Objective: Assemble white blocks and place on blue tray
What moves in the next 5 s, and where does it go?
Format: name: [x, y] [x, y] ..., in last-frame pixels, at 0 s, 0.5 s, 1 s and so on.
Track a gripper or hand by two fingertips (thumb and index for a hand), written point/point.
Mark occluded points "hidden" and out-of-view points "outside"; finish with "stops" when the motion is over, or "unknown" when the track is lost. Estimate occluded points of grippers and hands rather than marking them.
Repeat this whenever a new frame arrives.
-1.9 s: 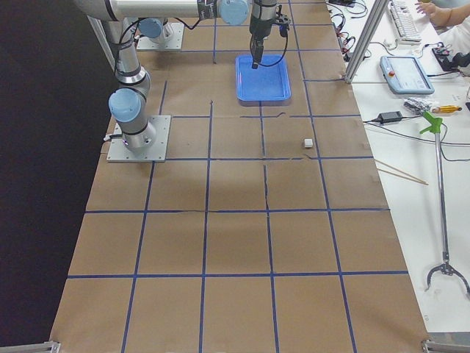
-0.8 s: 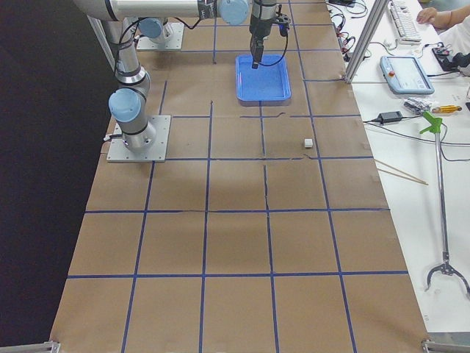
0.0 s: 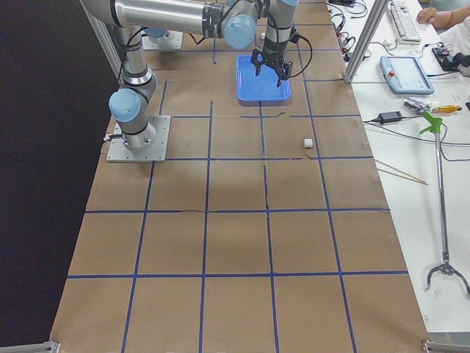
small white block: [264, 36] [264, 36] [264, 36] [264, 36] [265, 35] [269, 30] [272, 35] [268, 48] [263, 62] [259, 73] [258, 74]
robot's left gripper: [254, 10]/[257, 18] [256, 19]/[257, 28] [260, 25]/[261, 34] [262, 28]/[263, 35] [263, 31]/[263, 35] [267, 26]/[266, 29] [272, 34]/[268, 37] [268, 53]/[262, 55] [265, 65]/[258, 66] [260, 72]/[254, 72] [261, 73]/[251, 74]
robot's right gripper: [259, 80]/[280, 89] [277, 103]/[300, 105] [304, 118]/[326, 116] [306, 135]/[326, 131] [300, 138]/[319, 136] [299, 139]/[317, 137] [297, 139]/[314, 138] [299, 140]/[312, 139] [300, 141]/[311, 140] [304, 139]/[311, 139] [306, 127]/[313, 127]

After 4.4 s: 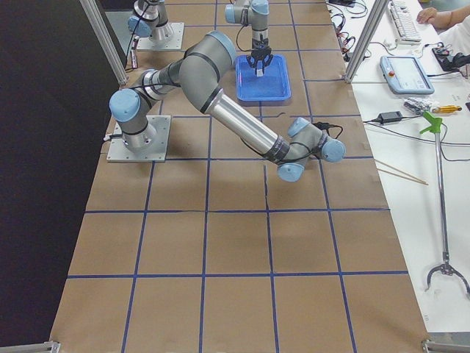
robot's left gripper: [261, 71]/[255, 72] [260, 74]/[251, 75] [266, 59]/[250, 61] [262, 27]/[244, 29] [256, 3]/[241, 10] outside outside outside outside stops
robot's right gripper: [303, 141]/[310, 140] [307, 129]/[314, 129] [294, 116]/[302, 116] [280, 99]/[287, 99] [266, 82]/[273, 81] [258, 71]/[265, 71] [257, 77]/[264, 76] [255, 78]/[262, 77] stops

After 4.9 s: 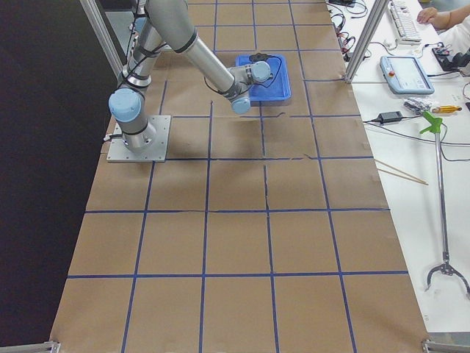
person's hand: [420, 18]/[417, 21] [421, 14]/[418, 17] [421, 10]/[419, 14] [421, 10]/[419, 14] [421, 12]/[418, 16] [421, 10]/[417, 14] [421, 9]/[417, 12] [421, 7]/[418, 11] [421, 6]/[418, 9] [421, 4]/[418, 7] [421, 3]/[418, 5]
robot's right gripper: [253, 77]/[259, 76] [253, 77]/[259, 77] [253, 77]/[259, 77] [252, 77]/[259, 77] [251, 78]/[258, 77] [251, 78]/[258, 77] [252, 78]/[258, 77] [250, 78]/[259, 77] [250, 75]/[266, 75] [256, 75]/[273, 76] [259, 76]/[276, 81]

